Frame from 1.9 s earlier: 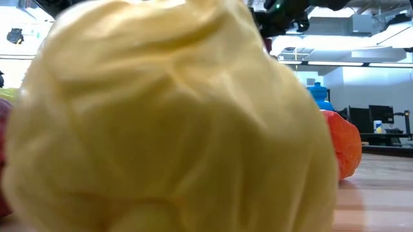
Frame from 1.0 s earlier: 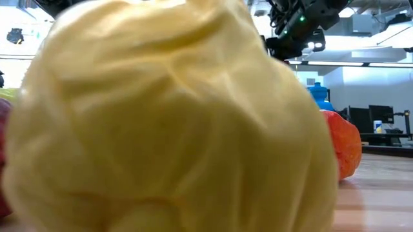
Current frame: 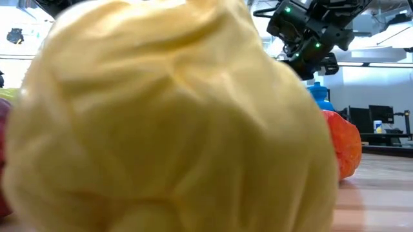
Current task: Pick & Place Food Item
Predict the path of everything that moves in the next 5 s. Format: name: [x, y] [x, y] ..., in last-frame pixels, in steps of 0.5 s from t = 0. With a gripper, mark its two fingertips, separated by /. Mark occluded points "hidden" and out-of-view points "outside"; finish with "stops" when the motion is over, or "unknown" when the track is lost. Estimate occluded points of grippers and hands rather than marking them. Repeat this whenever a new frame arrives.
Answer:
left gripper: [110, 64]/[142, 61] [110, 64]/[142, 61] [110, 64]/[142, 61] [110, 64]/[142, 61] [110, 64]/[142, 61] [109, 65]/[142, 62] [106, 68]/[142, 64] [100, 74]/[139, 71] [97, 77]/[136, 74] [94, 75]/[133, 72] [91, 66]/[132, 66]
right gripper: [274, 99]/[295, 104] [270, 98]/[297, 105] [266, 97]/[299, 107] [258, 89]/[294, 99] [234, 63]/[271, 72] [202, 59]/[238, 69] [197, 81]/[232, 90] [197, 90]/[232, 100] [202, 96]/[232, 103] [207, 97]/[230, 103] [196, 76]/[219, 82]

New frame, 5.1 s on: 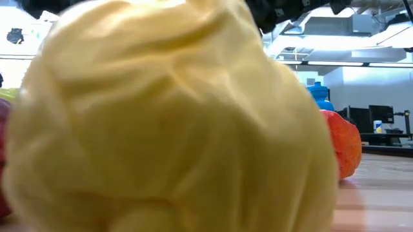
left gripper: [90, 64]/[132, 64] [82, 68]/[126, 68] [77, 71]/[123, 71] [77, 71]/[123, 71] [73, 81]/[118, 81] [65, 99]/[110, 99] [56, 116]/[102, 116] [55, 126]/[91, 126] [57, 117]/[87, 117] [71, 101]/[99, 101] [93, 87]/[119, 87]
right gripper: [194, 71]/[216, 77] [182, 73]/[204, 79] [173, 75]/[198, 81] [169, 77]/[202, 83] [171, 78]/[205, 85] [175, 79]/[209, 87] [180, 80]/[212, 90] stops

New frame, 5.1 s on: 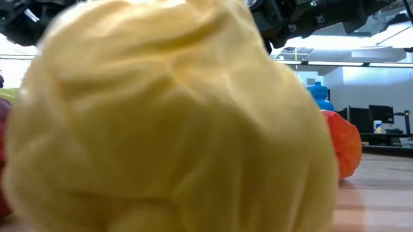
left gripper: [97, 84]/[123, 84] [115, 86]/[143, 86] [134, 88]/[164, 88] [144, 87]/[178, 87] [121, 72]/[163, 71] [98, 58]/[148, 55] [69, 56]/[127, 57] [41, 79]/[102, 82] [26, 100]/[81, 103] [16, 119]/[68, 122] [16, 126]/[55, 126]
right gripper: [181, 81]/[213, 90] [181, 81]/[213, 90] [181, 81]/[213, 90] [181, 81]/[213, 90] [181, 81]/[213, 90] [181, 81]/[213, 90] [183, 85]/[216, 94] [186, 89]/[219, 99] [189, 92]/[221, 102] stops

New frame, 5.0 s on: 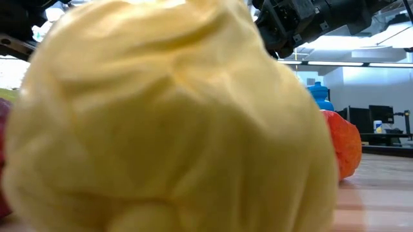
yellow-green food item: [18, 125] [49, 66] [81, 8] hidden hidden hidden hidden hidden hidden hidden hidden
left gripper: [16, 126]/[55, 126] [42, 71]/[82, 68] [68, 16]/[110, 10] [94, 42]/[131, 37] [119, 68]/[152, 64] [142, 84]/[174, 81] [136, 87]/[181, 84] [112, 85]/[158, 81] [86, 95]/[131, 92] [65, 117]/[110, 113] [59, 121]/[100, 118]

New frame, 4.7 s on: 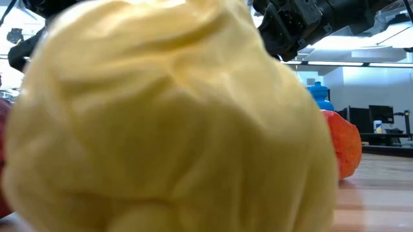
left gripper: [58, 126]/[103, 122] [59, 118]/[98, 115] [61, 111]/[93, 108] [76, 96]/[105, 92] [120, 82]/[149, 79] [147, 88]/[176, 85] [141, 81]/[179, 78] [112, 66]/[163, 63] [61, 55]/[128, 55] [18, 100]/[94, 101] [16, 132]/[88, 132]

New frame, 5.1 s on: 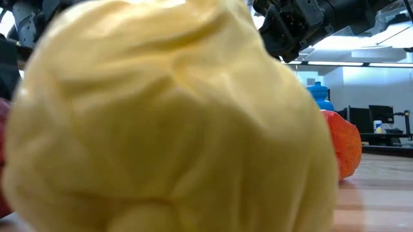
left gripper: [16, 135]/[87, 135] [32, 142]/[77, 139] [51, 105]/[94, 104] [77, 84]/[116, 82] [117, 78]/[150, 75] [146, 85]/[176, 82] [149, 90]/[188, 86] [142, 87]/[187, 84] [126, 74]/[171, 71] [113, 64]/[158, 64] [106, 64]/[152, 64]
right gripper: [194, 97]/[226, 106] [194, 97]/[226, 106] [195, 98]/[227, 108] [196, 99]/[228, 108] [196, 99]/[228, 108] [196, 99]/[228, 108] [196, 99]/[228, 108] [196, 99]/[228, 108] [197, 100]/[229, 110] [194, 93]/[229, 103] [181, 81]/[216, 90]

